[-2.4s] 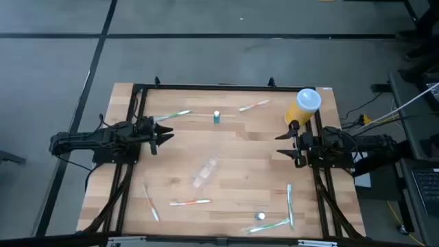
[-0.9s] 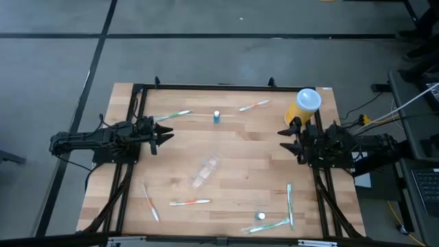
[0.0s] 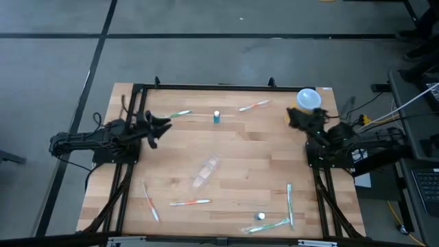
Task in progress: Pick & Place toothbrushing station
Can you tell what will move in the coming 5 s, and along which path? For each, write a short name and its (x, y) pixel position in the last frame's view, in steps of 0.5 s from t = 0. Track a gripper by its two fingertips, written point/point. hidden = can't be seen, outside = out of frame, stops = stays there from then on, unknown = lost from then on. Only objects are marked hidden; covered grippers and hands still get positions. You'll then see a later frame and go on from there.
robot's left gripper: (171, 120)/(172, 124) (154, 104)/(152, 108) (131, 86)/(128, 92) (180, 94)/(184, 100) (202, 99)/(209, 104) (209, 104)/(215, 111) (211, 107)/(218, 115) (213, 108)/(221, 116) (214, 111)/(221, 119) (215, 113)/(220, 119) (214, 114)/(216, 116)
robot's right gripper: (294, 108)/(288, 107) (307, 99)/(300, 89) (282, 101)/(283, 92) (283, 133)/(288, 125) (289, 133)/(296, 125) (296, 127)/(302, 120) stops

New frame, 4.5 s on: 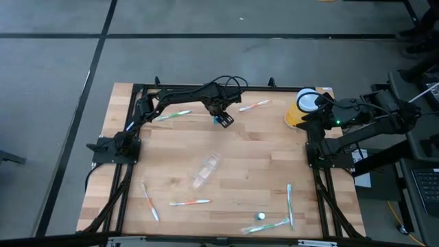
robot's left gripper: (215, 113)/(220, 119) (214, 114)/(216, 116) (212, 110)/(215, 112) (190, 111)/(194, 114) (191, 155)/(194, 156) (197, 161)/(200, 163) (199, 163)/(202, 165) (199, 166)/(202, 168) stops

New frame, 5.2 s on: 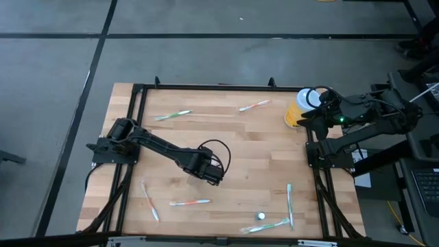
robot's left gripper: (199, 168)/(202, 170) (198, 167)/(204, 171) (199, 165)/(205, 169) (204, 143)/(210, 148) (188, 101)/(194, 108) (183, 127)/(186, 135) (167, 146)/(171, 155) (171, 166)/(174, 174) stops
robot's right gripper: (297, 123)/(301, 116) (297, 123)/(301, 116) (297, 122)/(301, 116) (295, 122)/(298, 114) (284, 152)/(281, 140) (273, 200)/(269, 189) (271, 229)/(262, 217) (262, 224)/(254, 214) (267, 220)/(259, 210) (264, 222)/(257, 211) (262, 220)/(259, 214)

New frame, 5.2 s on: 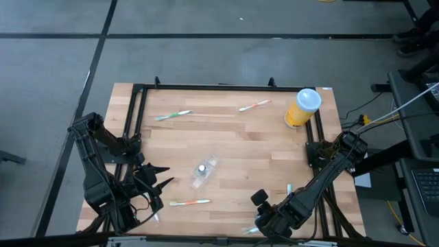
small blue mouthwash bottle: (259, 216) (244, 202) (229, 188) (213, 174) hidden hidden hidden hidden hidden hidden hidden
robot's left gripper: (170, 168)/(174, 177) (170, 169)/(173, 177) (170, 149)/(176, 154) (160, 118)/(166, 122) (152, 106)/(158, 110) (153, 111)/(159, 115) (156, 115)/(162, 119) stops
robot's right gripper: (262, 220)/(259, 215) (252, 213)/(250, 209) (222, 184)/(220, 179) (217, 174)/(215, 169) (213, 171)/(211, 166) (210, 169)/(208, 164) (208, 171)/(206, 167) (208, 170)/(206, 166) (207, 171)/(205, 167) stops

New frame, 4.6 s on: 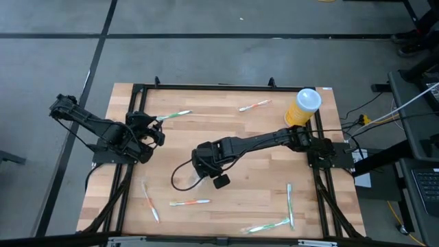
robot's left gripper: (157, 117)/(163, 121) (157, 117)/(163, 121) (157, 117)/(163, 121) (157, 117)/(163, 121) (157, 117)/(163, 121) (160, 127)/(163, 133) (167, 168)/(170, 174) (162, 182)/(165, 188) (169, 200)/(171, 207) (170, 199)/(172, 205) (173, 202)/(173, 204)
robot's right gripper: (209, 173)/(207, 168) (207, 173)/(205, 168) (206, 173)/(204, 168) (205, 173)/(203, 168) (201, 169)/(200, 163) (217, 149)/(216, 142) (235, 149)/(235, 142) (253, 142)/(253, 134) (262, 137)/(262, 129) (264, 142)/(263, 133) (265, 143)/(265, 134)

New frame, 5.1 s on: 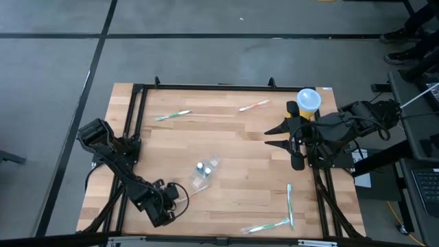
wrapped orange toothbrush: (191, 194) (217, 201) (219, 200) stops
wrapped orange toothbrush: hidden hidden hidden hidden hidden (150, 202) (149, 205) hidden (183, 156) (192, 155) (192, 165)
robot's left gripper: (173, 204)/(173, 204) (175, 207)/(175, 208) (161, 201)/(168, 204) (148, 192)/(157, 194) (137, 193)/(146, 194) (142, 193)/(151, 193) (150, 192)/(150, 192) (174, 173)/(174, 173) (181, 143)/(181, 143) (192, 146)/(192, 146) (193, 158)/(193, 158)

